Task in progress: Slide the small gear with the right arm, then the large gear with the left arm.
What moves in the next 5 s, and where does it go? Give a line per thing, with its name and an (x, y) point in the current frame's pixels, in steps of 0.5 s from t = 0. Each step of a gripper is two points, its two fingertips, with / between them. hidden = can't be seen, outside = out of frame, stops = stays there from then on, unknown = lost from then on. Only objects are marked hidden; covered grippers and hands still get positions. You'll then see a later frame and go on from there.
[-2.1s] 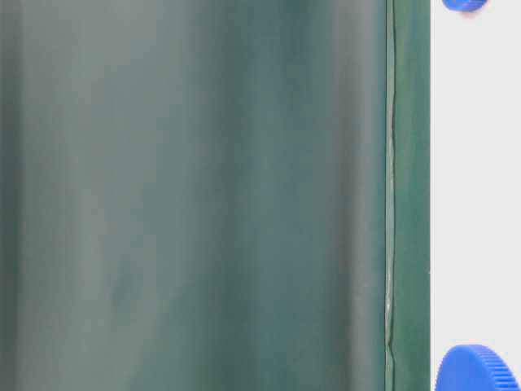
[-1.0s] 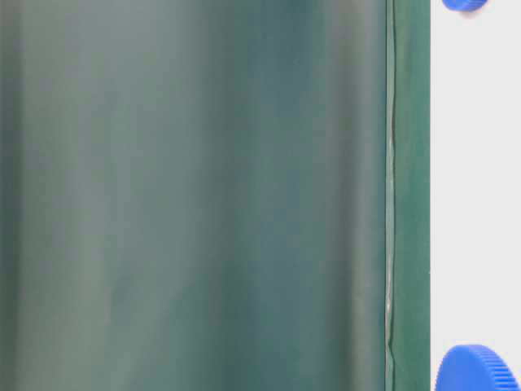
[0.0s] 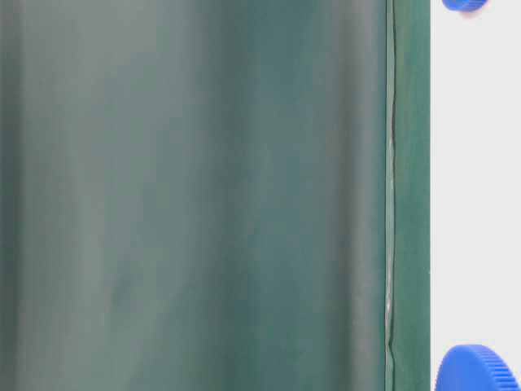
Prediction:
small blue gear: (465, 4) (465, 7) (469, 47) (477, 145) (485, 242) (484, 305) (484, 305) (484, 305) (486, 248) (486, 100) (478, 19)
large blue gear: (475, 371) (475, 371) (475, 371) (475, 371) (475, 372) (470, 384) stops
right gripper: outside outside outside outside (459, 247)/(459, 241) (457, 312)/(458, 305) (457, 313)/(458, 306) (456, 313)/(458, 306) (461, 253)/(462, 246) (462, 104)/(464, 97) outside

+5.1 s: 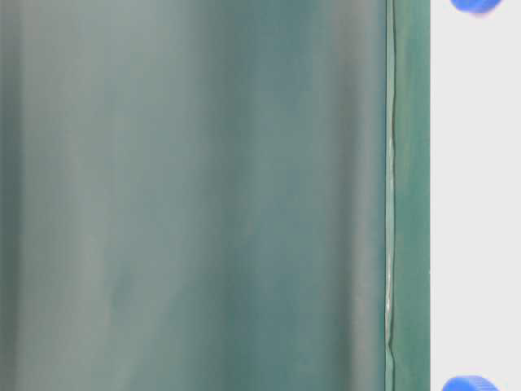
large blue gear: (470, 384) (470, 384) (470, 384) (470, 384) (470, 384) (470, 384) (470, 384) (470, 384) (470, 383) (470, 384) (477, 332)

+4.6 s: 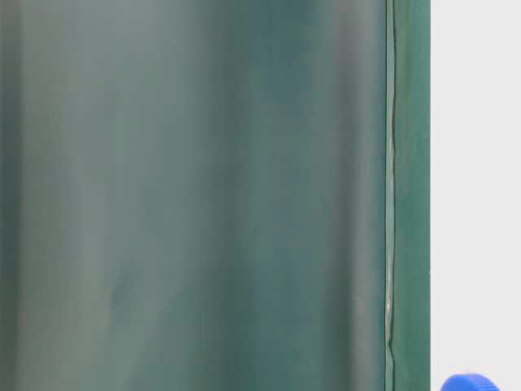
large blue gear: (470, 384) (478, 323) (485, 127) (485, 105) (485, 85) (484, 91) (482, 201) (481, 312) (479, 377) stops
left gripper: outside (453, 321)/(455, 327) (461, 123)/(462, 129) (461, 93)/(463, 100) (461, 66)/(463, 72) (461, 45)/(463, 51) outside outside outside outside outside

